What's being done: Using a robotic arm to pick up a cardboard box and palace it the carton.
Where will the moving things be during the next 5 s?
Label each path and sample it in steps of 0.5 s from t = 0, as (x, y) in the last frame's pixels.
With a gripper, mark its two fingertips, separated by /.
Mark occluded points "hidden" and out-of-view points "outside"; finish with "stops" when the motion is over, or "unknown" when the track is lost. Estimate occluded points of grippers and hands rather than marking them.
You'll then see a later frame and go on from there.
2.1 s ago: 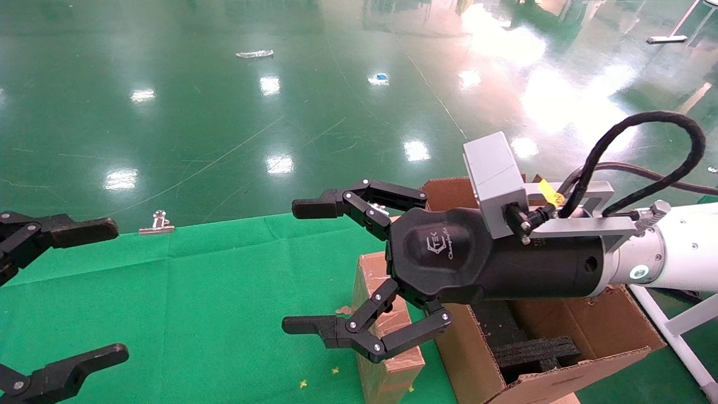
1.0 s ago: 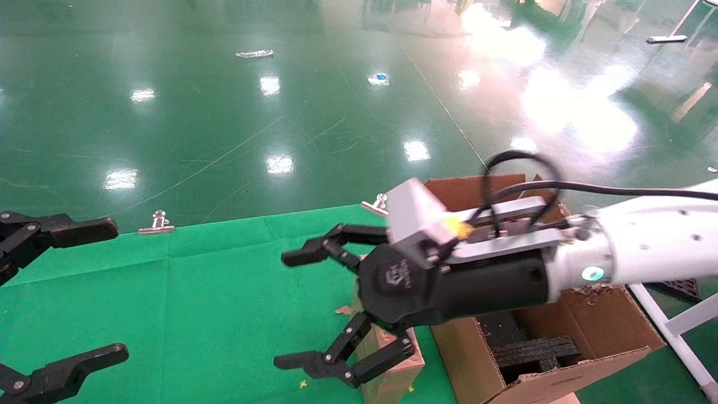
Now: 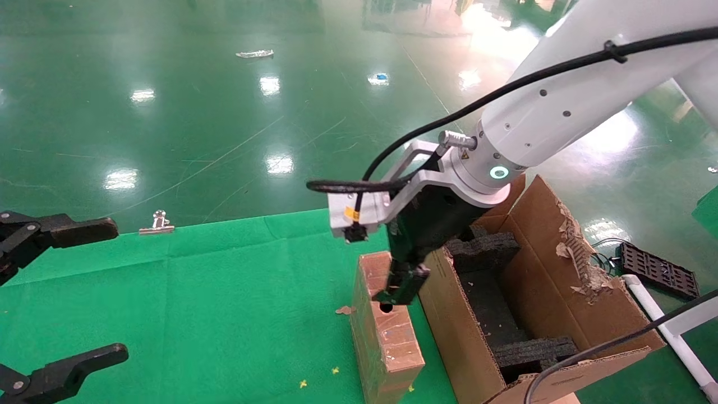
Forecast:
small taped cardboard box: (385, 330) (385, 330) (385, 330) (385, 330) (386, 330) (389, 330) (388, 319) (417, 281) (507, 227) (563, 216) (567, 272)
robot's left gripper: outside/(24, 283) outside/(24, 283) outside/(24, 283) outside/(24, 283) outside/(24, 283) outside/(26, 284) (44, 387)/(40, 292) (59, 354)/(56, 312) (61, 336)/(61, 327) (61, 338)/(60, 326) (58, 356)/(55, 311)
robot's right gripper: (375, 310)/(366, 257) (400, 324)/(389, 271) (394, 333)/(397, 281) (379, 323)/(408, 291) (370, 327)/(404, 302) (374, 333)/(404, 309) (381, 330)/(401, 314) (400, 211)/(408, 206) (520, 150)/(529, 146) (558, 213)/(567, 211) (572, 258)/(581, 256)

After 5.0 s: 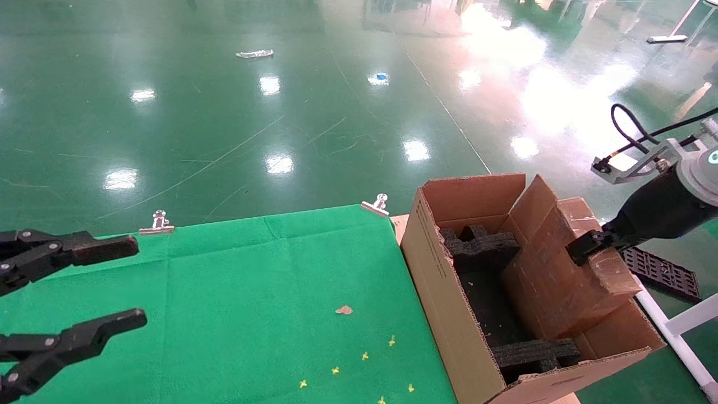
small taped cardboard box: (567, 272) (567, 284) (547, 293) (545, 299) (546, 297) (537, 300) (516, 311) stops
robot's left gripper: (58, 356)/(55, 311) (43, 390)/(38, 291) outside/(26, 284) stops
robot's right gripper: (572, 258)/(581, 256) (572, 276)/(580, 274) (551, 293)/(558, 291) (548, 302)/(554, 301) (547, 297)/(560, 294) (540, 290)/(565, 283) (526, 233)/(559, 222) (516, 157)/(550, 140) (437, 179)/(461, 159) (361, 217)/(379, 187) (315, 253)/(328, 205)

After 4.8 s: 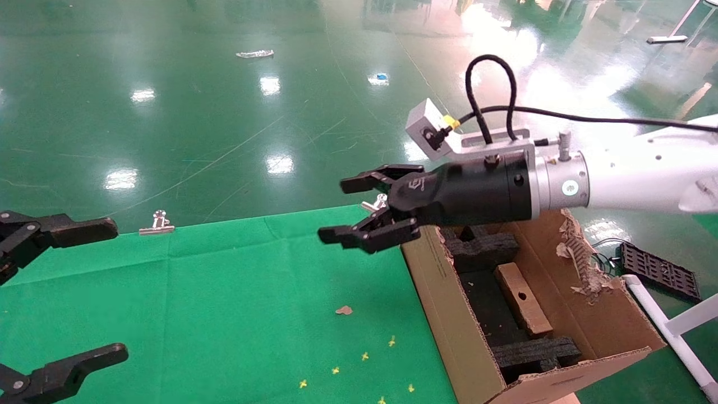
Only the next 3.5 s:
robot's right gripper: (330, 238)/(345, 199) (302, 281)/(311, 217) (299, 335)/(302, 240) (300, 331)/(302, 238) stops

